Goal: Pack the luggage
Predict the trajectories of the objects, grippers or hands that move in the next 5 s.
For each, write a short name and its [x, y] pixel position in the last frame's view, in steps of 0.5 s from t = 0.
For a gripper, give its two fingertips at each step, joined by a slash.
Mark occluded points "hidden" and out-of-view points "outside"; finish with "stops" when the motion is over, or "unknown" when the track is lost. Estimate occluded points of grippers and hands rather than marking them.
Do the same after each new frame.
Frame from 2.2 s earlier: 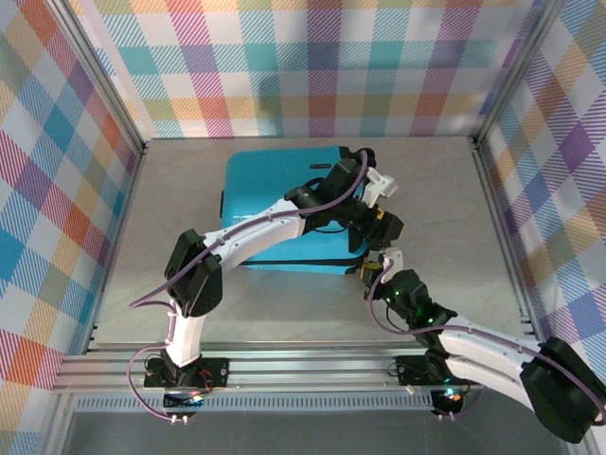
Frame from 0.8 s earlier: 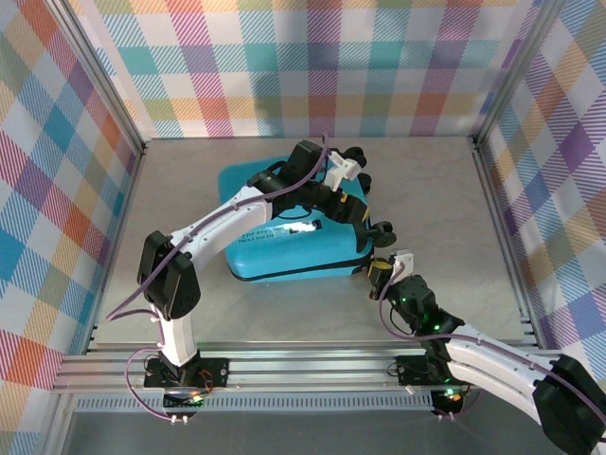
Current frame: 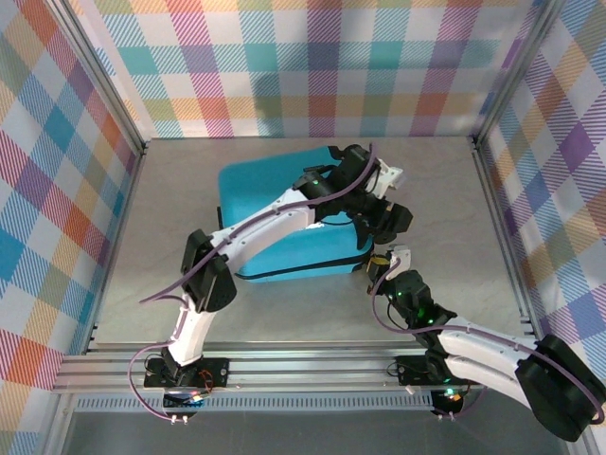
turquoise hard-shell suitcase: [295, 213] [296, 213] [296, 213] [292, 214] [283, 216] [278, 217] [275, 217] [269, 215] [264, 213] [259, 211] [258, 210]
robot's left gripper: [390, 214]/[409, 224] [393, 220]/[414, 228] [393, 225]/[411, 235] [391, 223]/[406, 234] [374, 235]/[384, 246] [367, 243]/[374, 256] [362, 241]/[368, 254] [353, 243]/[357, 255] [350, 234]/[354, 246] [348, 231]/[354, 243] [346, 228]/[351, 240]
robot's right gripper: [372, 260]/[372, 260] [372, 261]/[373, 261] [376, 257]/[376, 257] [376, 254]/[376, 254] [359, 264]/[360, 264] [356, 268]/[356, 268] [351, 266]/[352, 265] [345, 266]/[346, 266] [342, 257]/[343, 257] [342, 253]/[343, 253] [340, 247]/[341, 246]

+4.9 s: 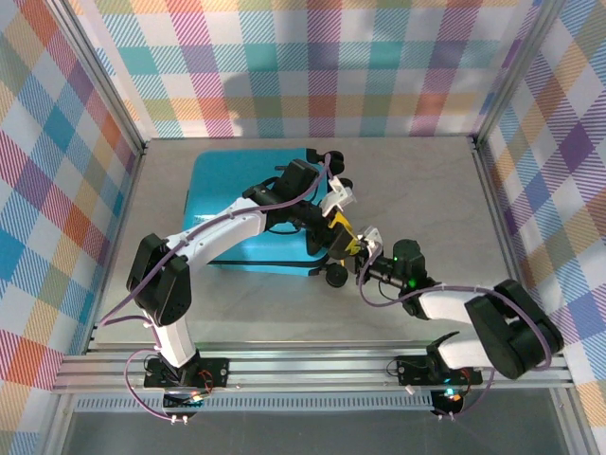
turquoise hard-shell suitcase: [259, 211] [250, 205] [251, 201] [254, 197] [269, 188] [322, 167] [329, 164] [332, 166] stops
robot's left gripper: [348, 231]/[353, 242] [340, 221]/[346, 233] [336, 215]/[343, 226] [337, 215]/[343, 226] [336, 216]/[342, 227] [328, 211]/[337, 219] [288, 202]/[305, 207] [256, 201]/[279, 203] [320, 225]/[345, 234] [335, 223]/[361, 234] [340, 230]/[355, 238]
robot's right gripper: [342, 250]/[342, 250] [335, 234]/[335, 234] [330, 207]/[331, 207] [331, 191]/[331, 191] [350, 203]/[350, 202] [388, 209]/[388, 209] [381, 218]/[381, 218] [362, 233]/[362, 233] stops

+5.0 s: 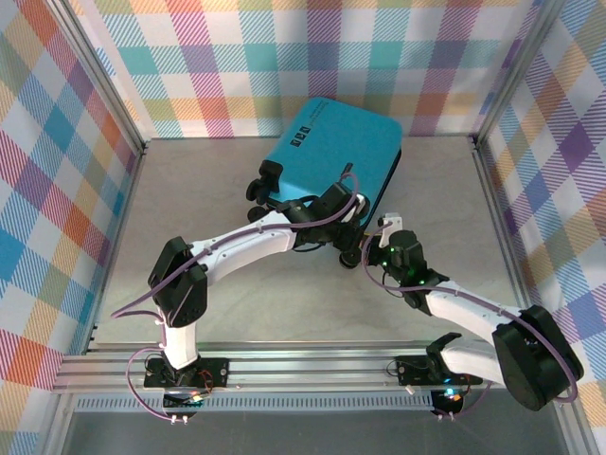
robot's left gripper: [340, 230]/[355, 238] [331, 243]/[345, 252] [325, 236]/[349, 251] [349, 213]/[375, 226] [351, 216]/[369, 224] [346, 228]/[361, 236] [325, 234]/[340, 243] [332, 216]/[358, 231] [348, 214]/[373, 226] [349, 219]/[362, 224] [329, 228]/[341, 235]
robot's right gripper: [366, 235]/[366, 235] [381, 226]/[382, 226] [382, 223]/[382, 223] [376, 227]/[376, 227] [374, 229]/[375, 229] [378, 225]/[378, 225] [386, 206]/[386, 206] [387, 198]/[388, 198] stops

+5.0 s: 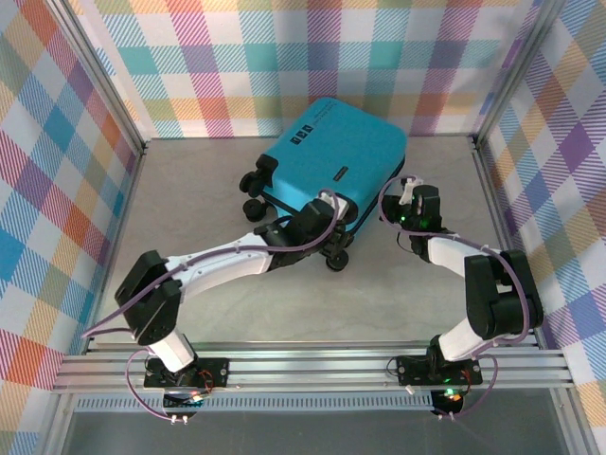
turquoise hard-shell suitcase: [331, 170] [326, 182] [323, 194] [330, 190] [328, 187] [326, 184] [319, 183] [310, 184] stops
robot's left gripper: [329, 228]/[341, 234] [293, 248]/[305, 256] [274, 245]/[285, 254] [243, 208]/[255, 214] [224, 193]/[224, 193] [250, 169]/[260, 169] [358, 189]/[368, 193] [397, 199]/[407, 204] [386, 210]/[392, 213] [373, 204]/[379, 206] [372, 203]/[377, 205]
robot's right gripper: [385, 198]/[386, 198] [402, 191]/[403, 191] [406, 213]/[406, 213] [410, 230]/[410, 230] [424, 219]/[424, 219] [400, 232]/[400, 232] [356, 246]/[356, 246] [340, 250]/[340, 250] [344, 249]/[344, 249] [361, 244]/[361, 244] [365, 242]/[365, 241]

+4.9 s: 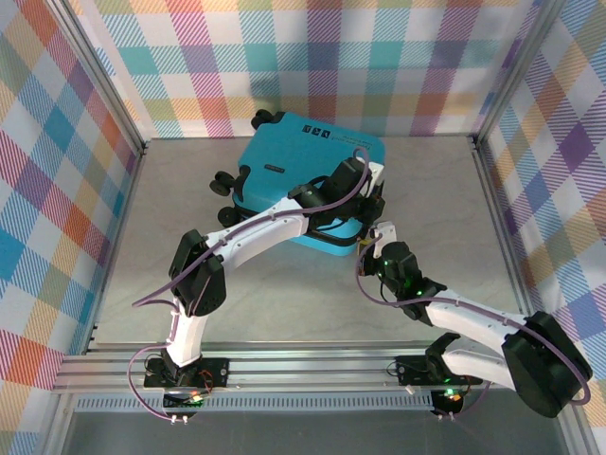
turquoise hard-shell suitcase: [307, 184] [310, 181] [309, 179] [308, 177] [308, 177] [309, 174] [309, 174] [307, 172] [305, 173] [292, 182] [288, 194]
robot's left gripper: [372, 203]/[377, 205] [369, 197]/[373, 199] [364, 194]/[368, 195] [360, 192]/[362, 192] [359, 191]/[360, 192] [356, 189]/[357, 190] [356, 189]/[356, 189] [354, 189]/[354, 189] [349, 194]/[350, 194] [327, 196]/[328, 196] [369, 151]/[377, 154]
robot's right gripper: [364, 242]/[364, 242] [375, 232]/[375, 232] [375, 225]/[376, 225] [377, 222]/[378, 222] [380, 218]/[380, 218] [383, 205]/[384, 205] [381, 195]/[382, 195] [382, 185]/[383, 185] [378, 192]/[378, 192] [348, 227]/[348, 227] [332, 250]/[332, 250]

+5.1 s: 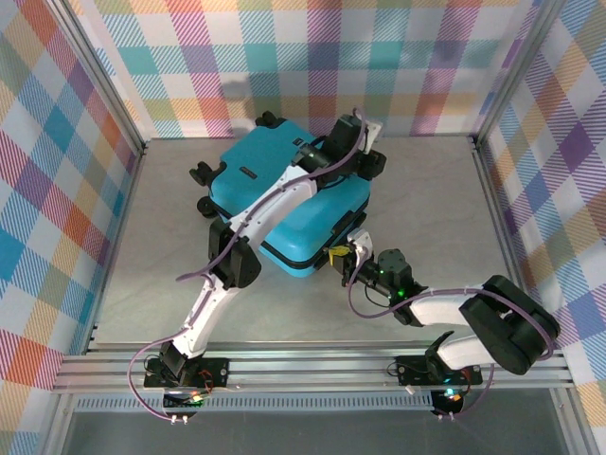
turquoise hard-shell suitcase: [288, 196] [287, 197] [287, 199] [288, 201] [289, 203] [291, 208] [288, 216] [281, 217] [281, 215] [280, 215] [286, 208]
robot's left gripper: [371, 156]/[380, 160] [373, 155]/[384, 162] [370, 163]/[375, 167] [372, 165]/[375, 168] [372, 166]/[375, 168] [370, 179]/[371, 180] [363, 198]/[363, 198] [332, 204]/[337, 208] [220, 207]/[242, 205] [201, 223]/[227, 215] [209, 211]/[231, 201]
robot's right gripper: [331, 250]/[331, 250] [325, 253]/[325, 252] [340, 244]/[340, 243] [367, 224]/[368, 224] [378, 209]/[378, 209] [380, 220]/[380, 220] [372, 239]/[372, 239] [362, 242]/[362, 242] stops

